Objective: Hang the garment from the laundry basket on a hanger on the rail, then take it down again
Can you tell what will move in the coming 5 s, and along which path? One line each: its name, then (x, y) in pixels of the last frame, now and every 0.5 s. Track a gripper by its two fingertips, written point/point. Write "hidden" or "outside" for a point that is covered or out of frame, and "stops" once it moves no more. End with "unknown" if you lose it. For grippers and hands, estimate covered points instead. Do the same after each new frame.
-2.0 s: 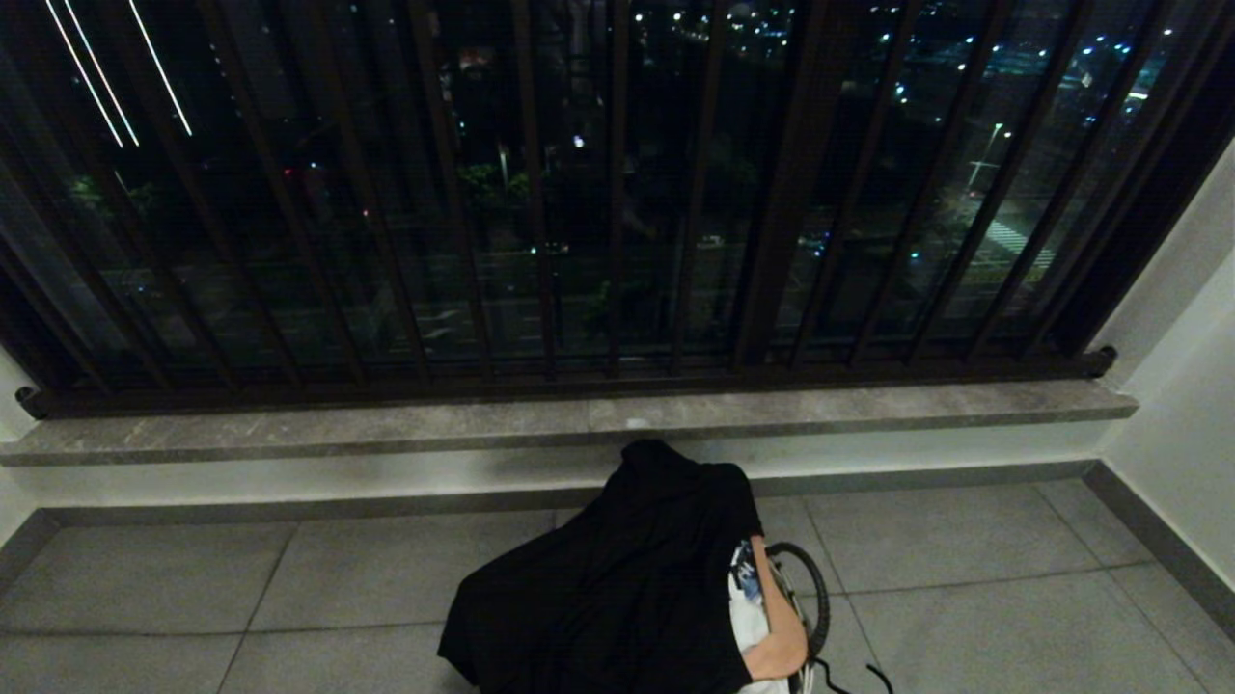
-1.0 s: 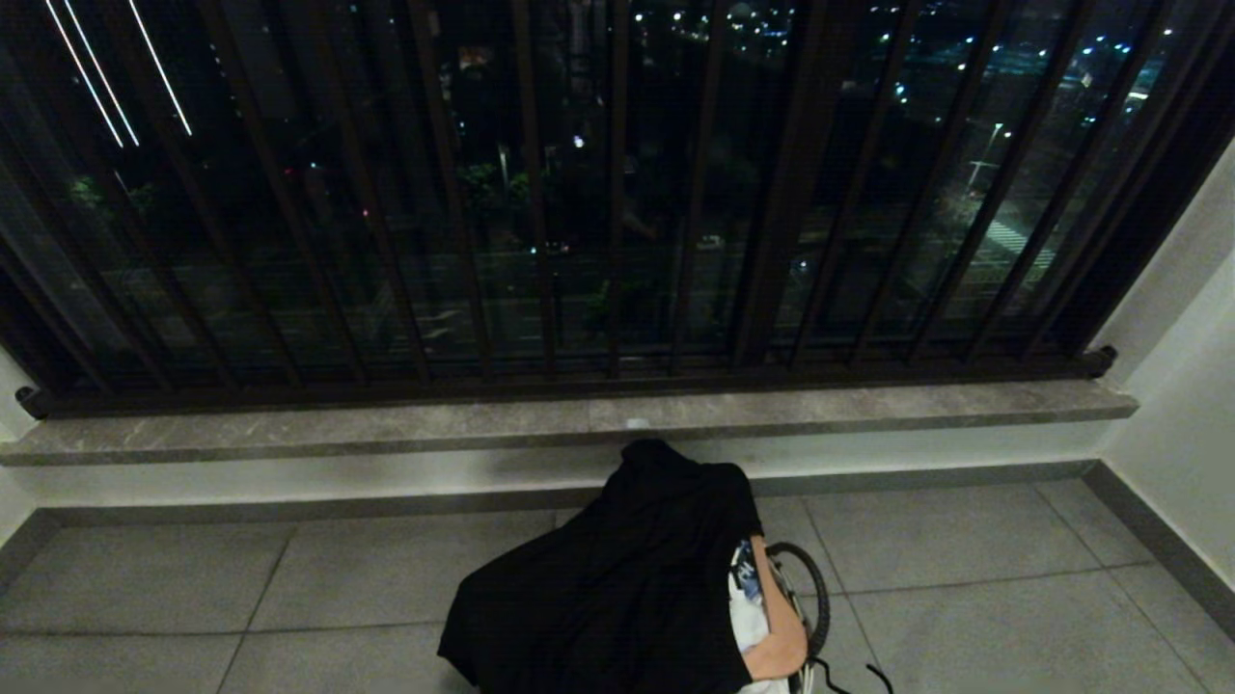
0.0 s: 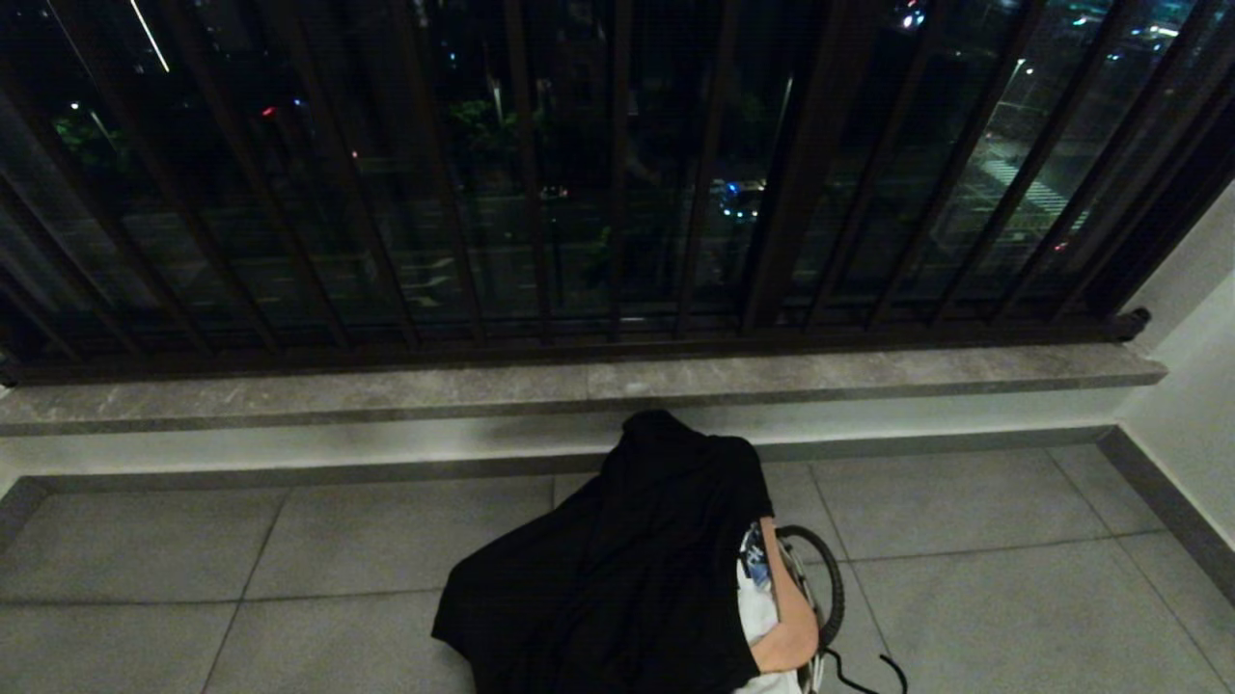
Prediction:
left gripper: outside outside outside outside outside outside outside (133, 555)/(0, 692) (432, 537)/(233, 692) (668, 557)/(551, 683) (787, 584)/(712, 692)

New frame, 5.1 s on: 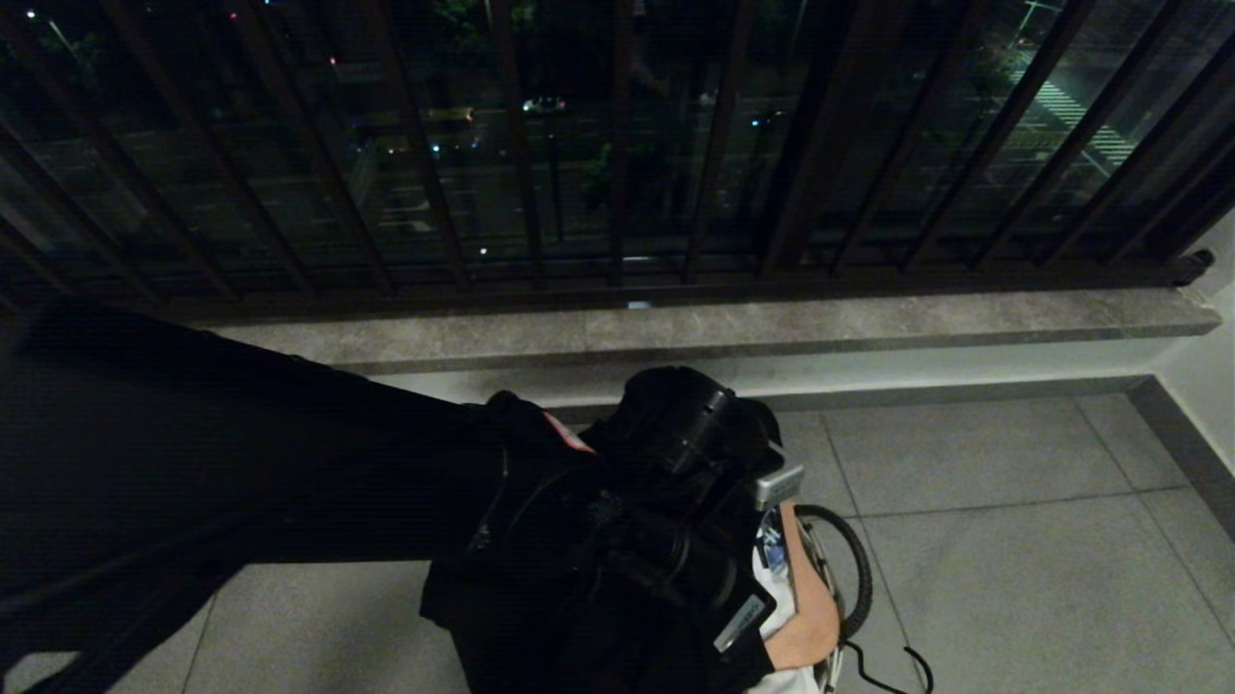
wooden hanger with black hook: (805, 617) (805, 617) (805, 617) (805, 617) (805, 617) (805, 617) (805, 617) (805, 616) (808, 608) (815, 579) (817, 551)
left gripper: (803, 588)/(733, 692) (829, 602)/(770, 692) (850, 613)/(797, 692) (855, 621)/(811, 692) (852, 628)/(807, 692) (850, 635)/(814, 692) (842, 643)/(818, 688) (832, 649)/(821, 678) (836, 647)/(828, 675) (843, 625)/(838, 659) (853, 605)/(846, 636)

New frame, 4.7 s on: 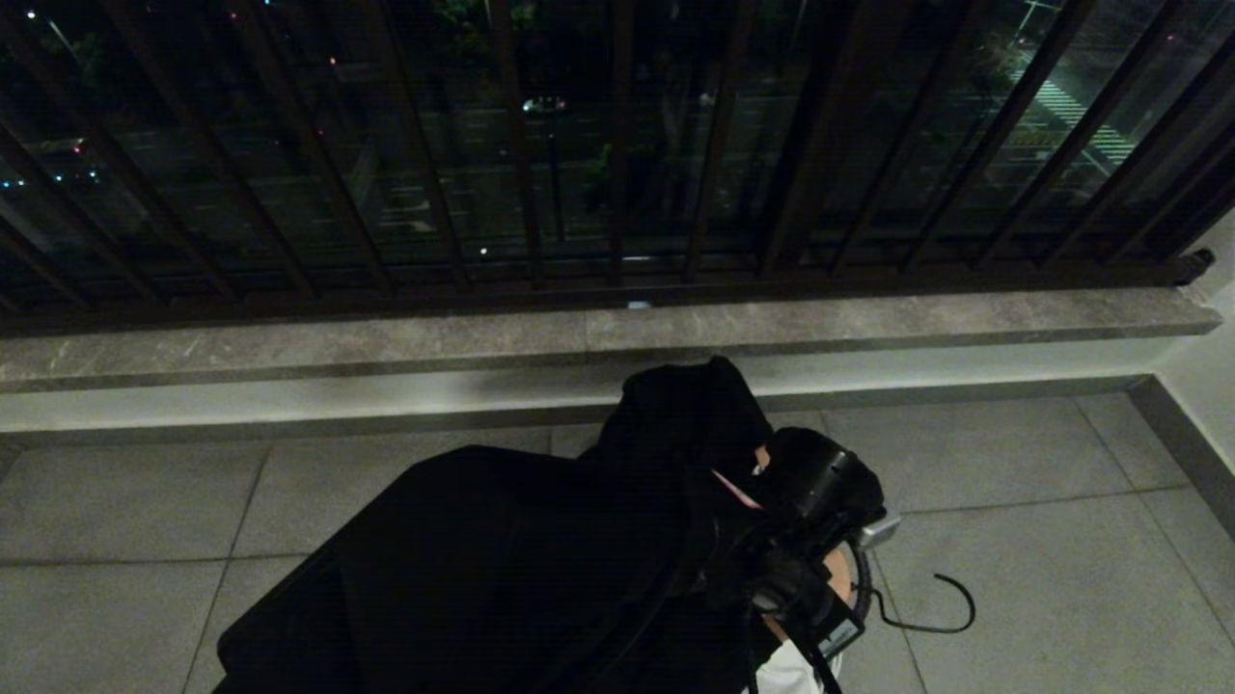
black long-sleeved shirt: (621, 540) (623, 541) (624, 542) (623, 544) (602, 540) (570, 533) (521, 513) (402, 501) (286, 492) (200, 509) (162, 562)
wooden hanger with black hook: (818, 567) (817, 544) (816, 521) (811, 494) (760, 441) (672, 367) (513, 274) (264, 251) (48, 231) hidden hidden
left gripper: (845, 615)/(841, 652) (856, 601)/(848, 628) (868, 586)/(855, 604) (876, 567)/(859, 577) (832, 513)/(816, 524) (769, 446)/(749, 459) (650, 337)/(629, 359) outside outside outside outside

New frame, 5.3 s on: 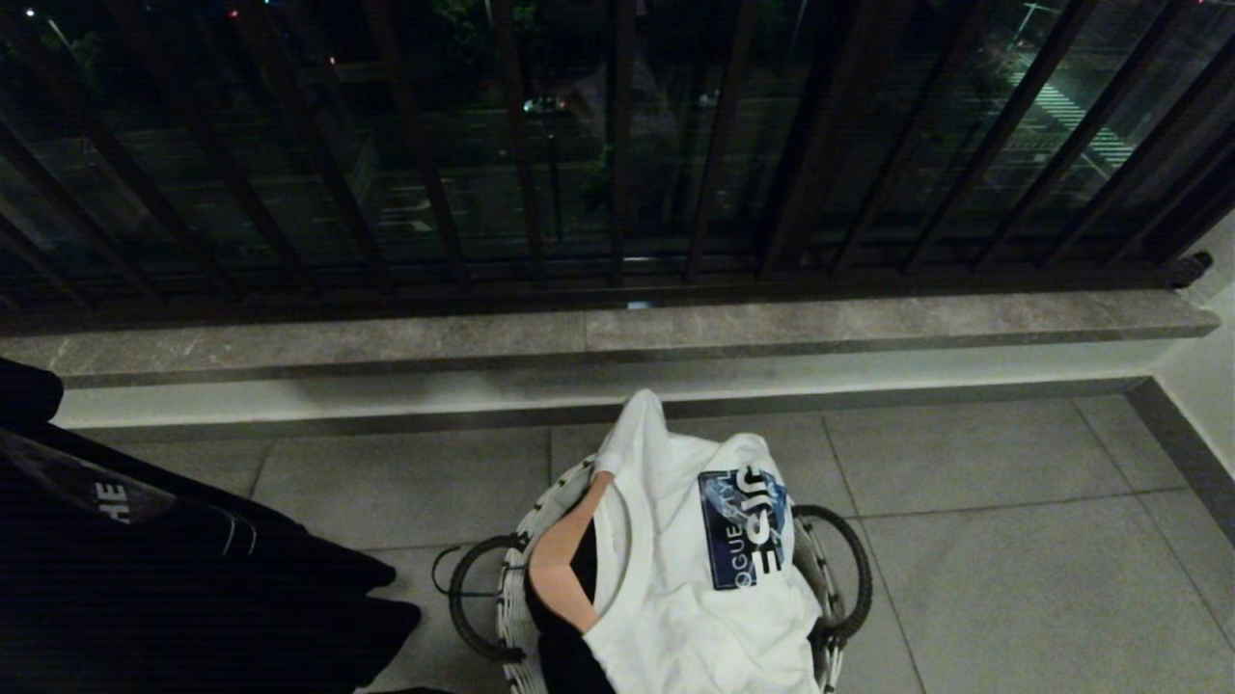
black long-sleeved shirt: (154, 574) (182, 621) (174, 644) (197, 643) (180, 640) (174, 640) (177, 637) (168, 641) (156, 647) (128, 651) (117, 655)

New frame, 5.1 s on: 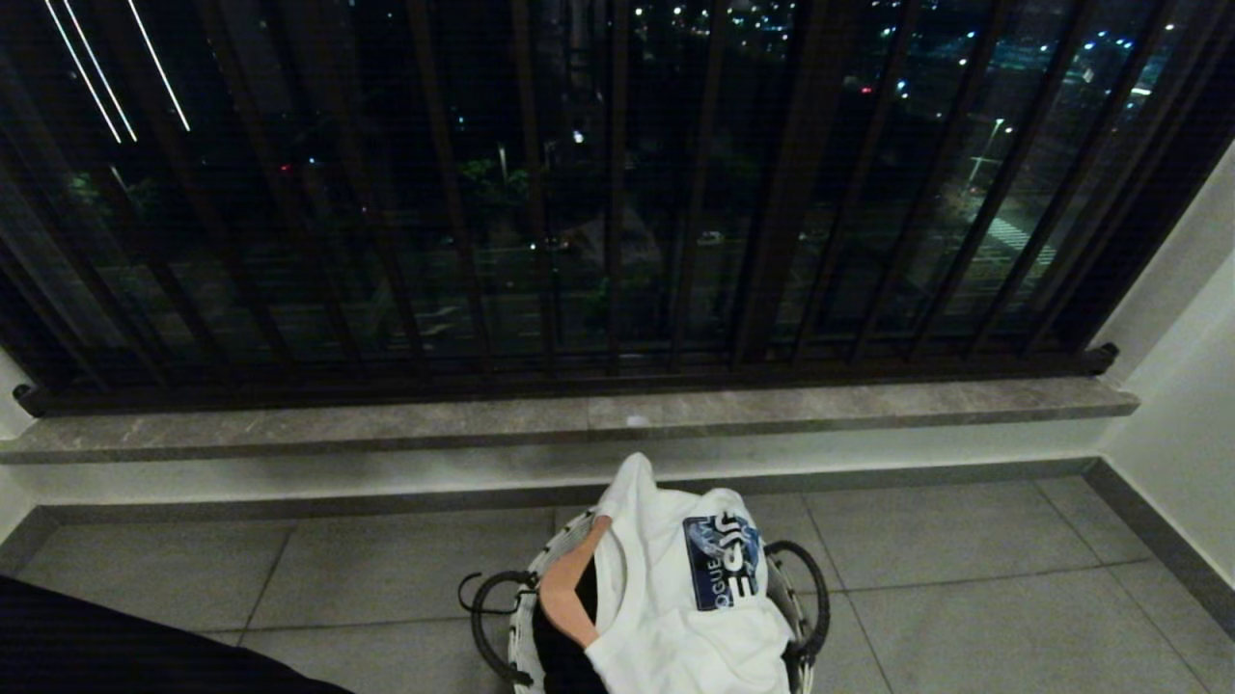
black long-sleeved shirt: (116, 655) (106, 658) (104, 657) (106, 655) (99, 658) (98, 658) (109, 651) (111, 647) (122, 636) stops

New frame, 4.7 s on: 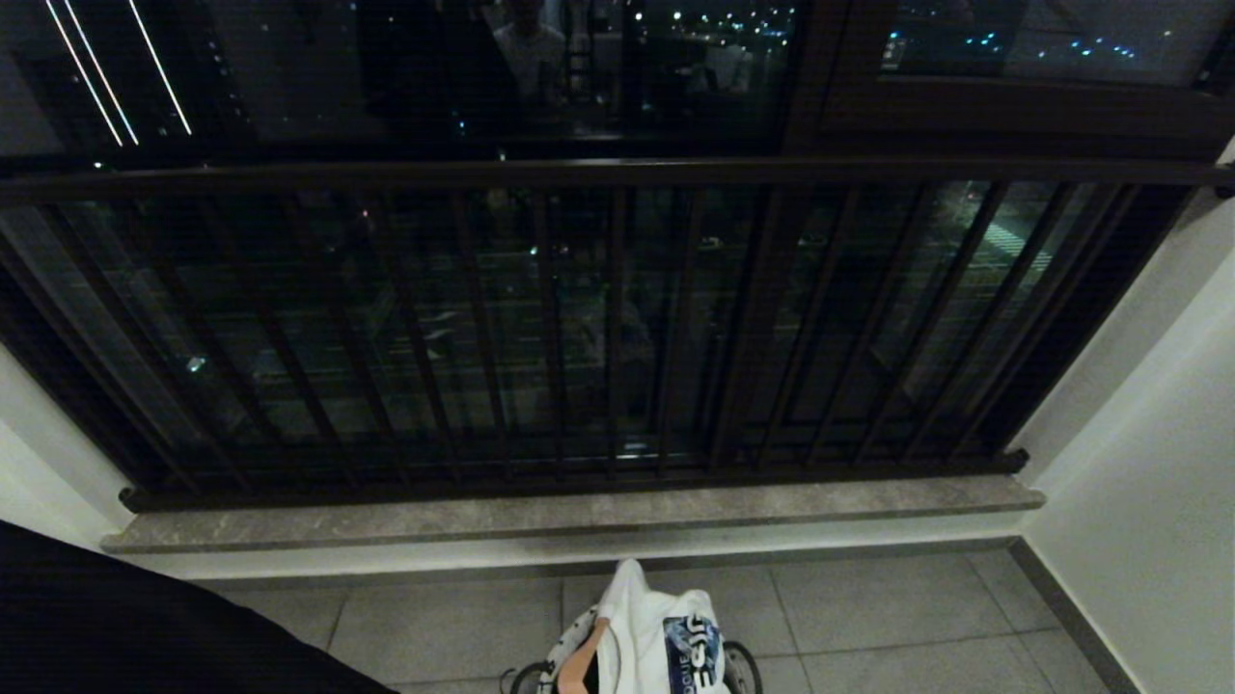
black long-sleeved shirt: (125, 628) (126, 629) (127, 630) (111, 638) (113, 621) (146, 569) (188, 512) (257, 459) (334, 407) (393, 382) (428, 362)
wooden hanger with black hook: hidden hidden hidden hidden hidden hidden hidden (39, 113) (157, 64) (268, 41) (328, 31)

